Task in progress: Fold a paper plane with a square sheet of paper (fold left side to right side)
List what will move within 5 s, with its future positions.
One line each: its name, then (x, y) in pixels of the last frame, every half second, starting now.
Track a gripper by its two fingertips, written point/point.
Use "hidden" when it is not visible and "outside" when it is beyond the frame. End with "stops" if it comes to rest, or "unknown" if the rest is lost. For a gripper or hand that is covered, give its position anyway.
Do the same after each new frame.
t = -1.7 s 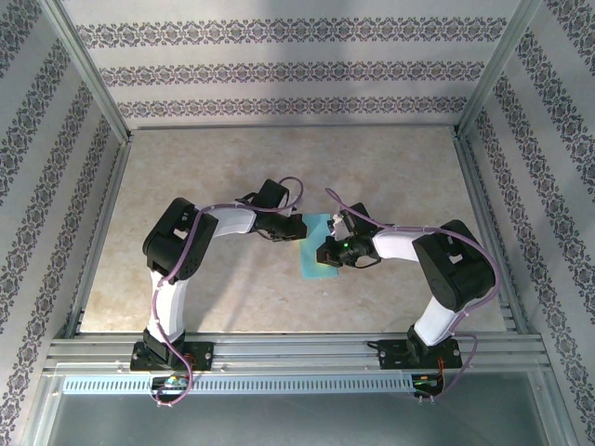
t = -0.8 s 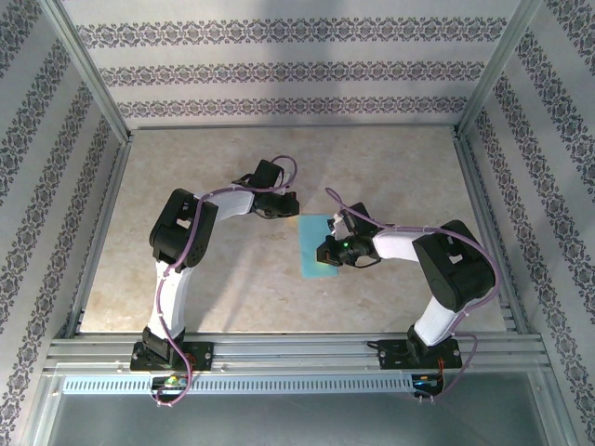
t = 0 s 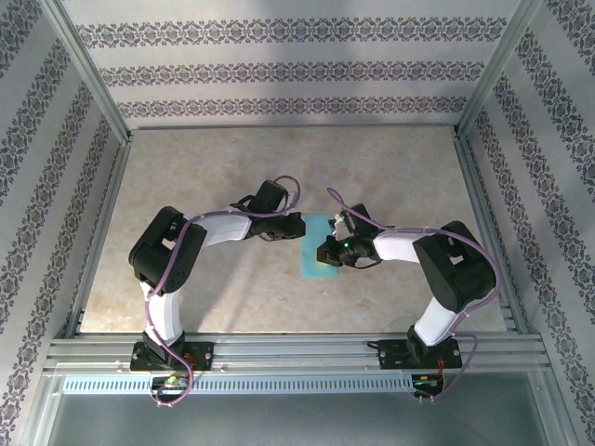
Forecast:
robot's left gripper: (304, 232)/(304, 232) (304, 237)/(304, 237) (304, 237)/(304, 237) (304, 237)/(304, 237) (304, 237)/(304, 237) (304, 237)/(304, 237) (304, 237)/(305, 237) (304, 237)/(305, 237) (304, 237)/(305, 237) (294, 230)/(303, 231) (325, 258)/(338, 271)
robot's right gripper: (317, 260)/(317, 260) (317, 260)/(317, 260) (320, 248)/(327, 251) (333, 263)/(341, 268) (330, 267)/(338, 271) (330, 266)/(335, 270) (328, 259)/(334, 262) (328, 244)/(332, 247) stops

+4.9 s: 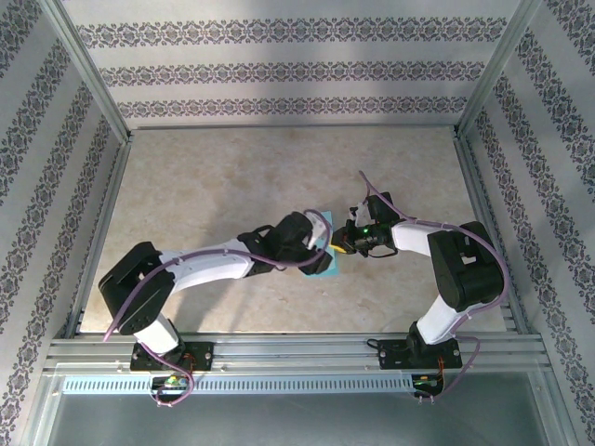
robot's left gripper: (315, 249)/(328, 259) (327, 260)/(340, 275) (329, 262)/(334, 269) (331, 265)/(331, 266) (325, 259)/(325, 259) (326, 259)/(326, 259) (324, 258)/(325, 258) (320, 256)/(320, 256) (310, 254)/(310, 254) (310, 248)/(311, 248) (309, 249)/(310, 249)
robot's right gripper: (330, 244)/(330, 244) (329, 243)/(329, 243) (329, 243)/(329, 243) (329, 242)/(331, 243) (344, 226)/(350, 230) (340, 259)/(340, 259) (332, 267)/(332, 267) stops

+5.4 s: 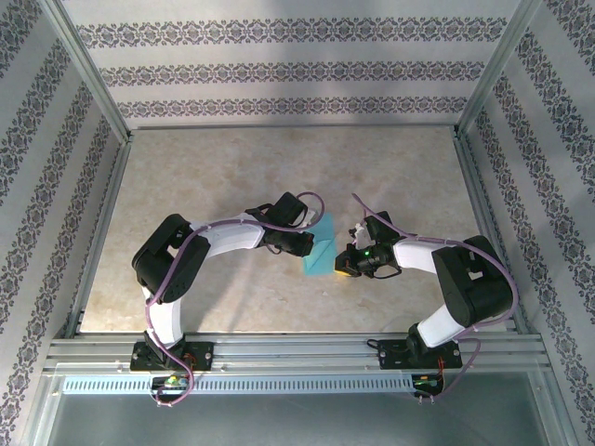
robot's right gripper: (334, 269)/(334, 270) (334, 269)/(334, 270) (334, 269)/(334, 270) (334, 269)/(334, 270) (334, 269)/(334, 270) (334, 266)/(335, 266) (320, 250)/(321, 250) (315, 247)/(316, 247) (315, 249)/(316, 249) stops

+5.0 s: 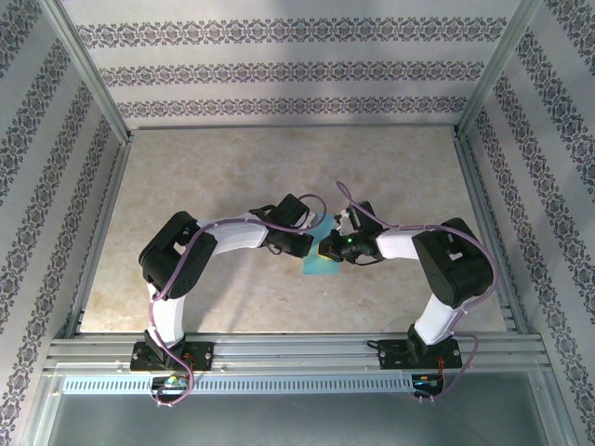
robot's left gripper: (306, 250)/(306, 250) (304, 248)/(307, 250) (303, 241)/(303, 242) (311, 262)/(312, 262) (313, 264)/(313, 264) (309, 269)/(309, 269) (308, 269)/(309, 269) (308, 269)/(308, 269) (301, 275)/(302, 275) (303, 270)/(304, 270) (308, 270)/(308, 270)

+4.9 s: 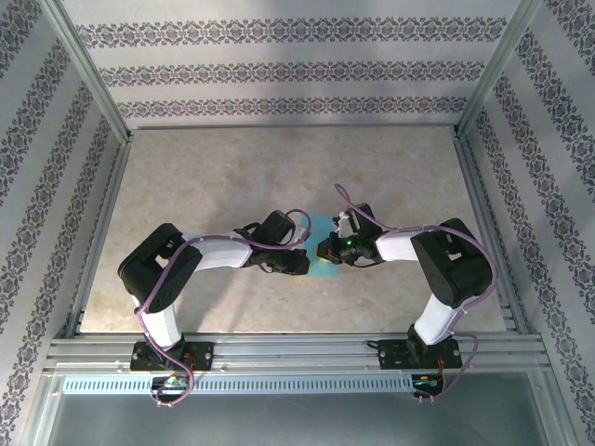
robot's right gripper: (317, 255)/(317, 255) (317, 255)/(317, 255) (317, 255)/(317, 255) (317, 251)/(318, 251) (312, 257)/(312, 257) (312, 260)/(313, 260) (321, 252)/(321, 252) (334, 241)/(334, 241) (340, 233)/(340, 233) (318, 248)/(318, 249) (325, 245)/(325, 245)

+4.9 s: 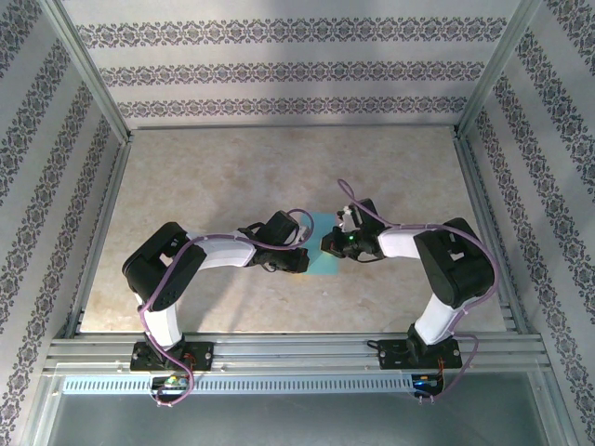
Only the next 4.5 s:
robot's left gripper: (306, 267)/(306, 267) (306, 267)/(306, 267) (312, 258)/(313, 258) (322, 259)/(323, 259) (321, 261)/(321, 261) (320, 262)/(320, 262) (316, 264)/(316, 265) (309, 268)/(310, 268) (303, 273)/(304, 273) (294, 253)/(300, 254)
robot's right gripper: (321, 248)/(321, 248) (329, 244)/(329, 244) (329, 244)/(329, 244) (329, 244)/(329, 244) (329, 244)/(329, 244) (329, 244)/(330, 244) (330, 244)/(330, 245) (330, 244)/(331, 245) (331, 244)/(331, 244) (336, 230)/(345, 234)

